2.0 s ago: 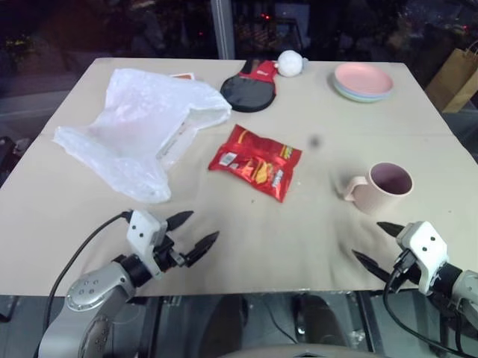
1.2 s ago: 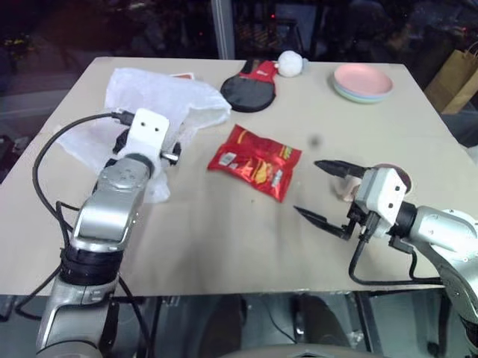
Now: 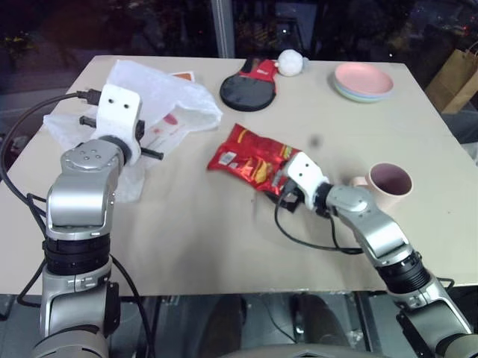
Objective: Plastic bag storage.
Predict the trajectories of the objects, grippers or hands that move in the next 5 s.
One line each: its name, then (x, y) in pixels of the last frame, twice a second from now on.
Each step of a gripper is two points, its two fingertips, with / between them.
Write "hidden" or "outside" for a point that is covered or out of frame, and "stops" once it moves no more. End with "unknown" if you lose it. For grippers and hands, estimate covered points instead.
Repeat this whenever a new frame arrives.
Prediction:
white plastic bag: (133, 123) (130, 125) (125, 123) (124, 121) (132, 132) (136, 136) (146, 138) (162, 140) (176, 144) (187, 144) (199, 145)
red chip packet: (254, 161) (251, 161) (250, 161) (250, 161) (250, 161) (245, 160) (231, 155) (209, 151) (188, 145) (190, 146) (193, 145)
left gripper: (128, 134)/(134, 136) (101, 139)/(147, 153) (122, 139)/(158, 157) (124, 137)/(135, 142) (131, 124)/(137, 126) (138, 123)/(144, 125) (155, 120)/(159, 122) (183, 114)/(186, 117) (205, 112)/(206, 115) (200, 113)/(201, 116) (209, 119)/(210, 122)
right gripper: (263, 192)/(285, 163) (267, 189)/(288, 164) (255, 190)/(273, 154) (252, 187)/(272, 150) (264, 189)/(285, 171) (259, 181)/(275, 176) (246, 176)/(252, 174) (221, 169)/(227, 167) (202, 157)/(207, 155) (208, 162)/(223, 147) (317, 169)/(352, 143)

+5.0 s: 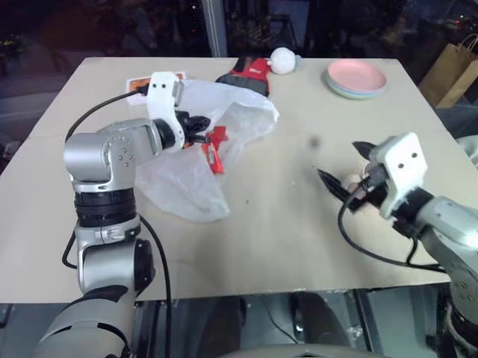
white plastic bag: (199, 145) (201, 145) (202, 145) (201, 145) (199, 145) (175, 134) (173, 138) (171, 139) (181, 141) (174, 143) (166, 145)
red chip packet: (193, 145) (194, 145) (194, 145) (194, 145) (193, 145) (187, 145) (185, 148) (183, 149) (188, 148) hidden hidden
pink mug: (377, 186) (377, 183) (373, 177) (299, 123) (286, 114) (285, 114) (287, 113) (278, 116) (286, 144) (250, 152) (213, 161)
left gripper: (209, 119)/(210, 122) (215, 121)/(215, 124) (214, 119)/(214, 122) (212, 121)/(212, 124) (207, 121)/(208, 124) (141, 115)/(146, 117) (148, 121)/(152, 123) (145, 121)/(149, 123) (185, 105)/(187, 109) (196, 112)/(197, 115) (206, 118)/(207, 121)
right gripper: (317, 169)/(352, 143) (329, 195)/(365, 187) (334, 185)/(358, 181) (334, 177)/(349, 173) (306, 158)/(332, 148) (265, 143)/(291, 130) (275, 123)/(288, 117) (274, 127)/(282, 122) (310, 148)/(315, 145) (261, 155)/(273, 146) (213, 161)/(231, 147)

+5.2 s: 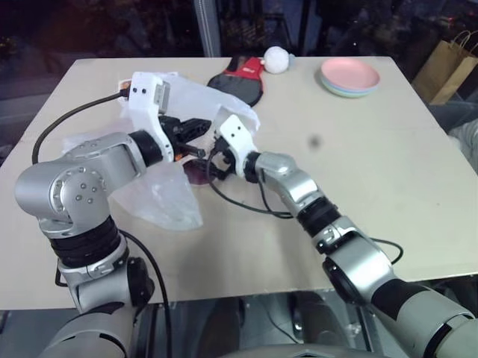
white plastic bag: (163, 145) (165, 144) (166, 142) (166, 142) (166, 142) (164, 143) (162, 140) (171, 132) (177, 135) (183, 141) (188, 146)
pink mug: (199, 164) (203, 160) (211, 160) (217, 163) (221, 158) (264, 147) (271, 146) (230, 148) (222, 146) (224, 143) (227, 140)
left gripper: (210, 121)/(211, 124) (201, 124)/(201, 127) (180, 122)/(181, 125) (172, 124)/(175, 128) (179, 139)/(196, 146) (172, 134)/(207, 160) (171, 147)/(182, 157) (148, 123)/(152, 126) (167, 121)/(171, 124) (198, 128)/(201, 131) (226, 132)/(228, 135)
right gripper: (193, 163)/(214, 148) (206, 162)/(230, 143) (219, 161)/(245, 141) (221, 166)/(246, 148) (220, 169)/(240, 155) (263, 157)/(276, 153) (269, 157)/(281, 154) (229, 162)/(243, 157) (223, 162)/(236, 154) (227, 160)/(238, 150) (233, 156)/(247, 144)

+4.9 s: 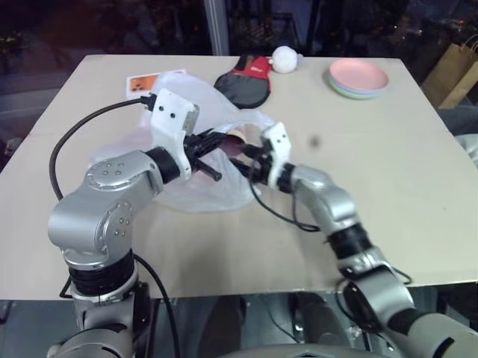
white plastic bag: (187, 146) (192, 147) (202, 149) (223, 152) (273, 145) (295, 148) (298, 151) (298, 152) (280, 117) (245, 95) (249, 90)
red chip packet: hidden hidden hidden (229, 149) (274, 141) (289, 145) (288, 148) (288, 148) (280, 119) (248, 104) (254, 109)
pink mug: (226, 140) (228, 140) (243, 145) (264, 151) (309, 151) (330, 155) (334, 157) (334, 157) (331, 152) (262, 154) (247, 158)
left gripper: (223, 133)/(226, 136) (236, 127)/(237, 130) (242, 136)/(243, 138) (246, 145)/(247, 148) (263, 119)/(264, 122) (271, 167)/(274, 179) (283, 217)/(291, 238) (303, 230)/(309, 240) (270, 96)/(273, 97) (237, 0)/(240, 0) (276, 0)/(279, 0)
right gripper: (229, 159)/(240, 147) (250, 146)/(273, 131) (270, 135)/(288, 124) (302, 124)/(307, 122) (346, 139)/(350, 137) (352, 157)/(357, 155) (349, 165)/(353, 163) (349, 164)/(354, 162) (385, 114)/(390, 111) (358, 107)/(363, 104) (313, 137)/(318, 134)

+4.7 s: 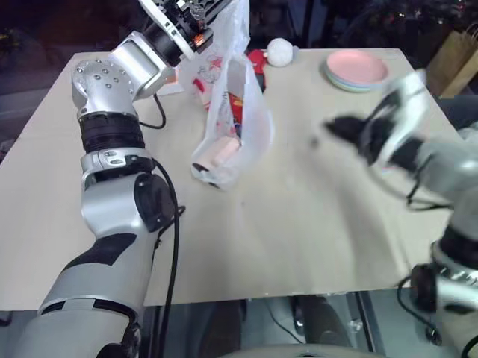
white plastic bag: (229, 97) (263, 86) (280, 82) (273, 91) (273, 88) (261, 88) (272, 88) (301, 105) (318, 129) (327, 130) (323, 117)
red chip packet: (229, 106) (270, 110) (294, 91) (288, 106) (290, 106) (279, 105) (280, 108) (312, 107) (329, 121) (331, 125) hidden
pink mug: (217, 158) (267, 158) (336, 125) (326, 128) (328, 119) (317, 121) (314, 122) hidden (350, 145) (345, 145) hidden
left gripper: (234, 0)/(236, 0) (305, 0)/(308, 0) (306, 0)/(309, 0) (311, 0)/(313, 1) (299, 0)/(300, 4) (269, 0)/(272, 1) (237, 0)/(241, 0) (244, 36)/(247, 38) (251, 128)/(253, 131) (226, 170)/(239, 180) (195, 170)/(217, 183)
right gripper: (323, 125)/(328, 122) (306, 145)/(311, 142) (333, 157)/(338, 154) (341, 151)/(345, 148) (338, 138)/(343, 135) (343, 124)/(347, 121) (369, 40)/(374, 39) (374, 41)/(378, 39) (341, 155)/(345, 152) (333, 222)/(352, 209) (356, 229)/(387, 210)

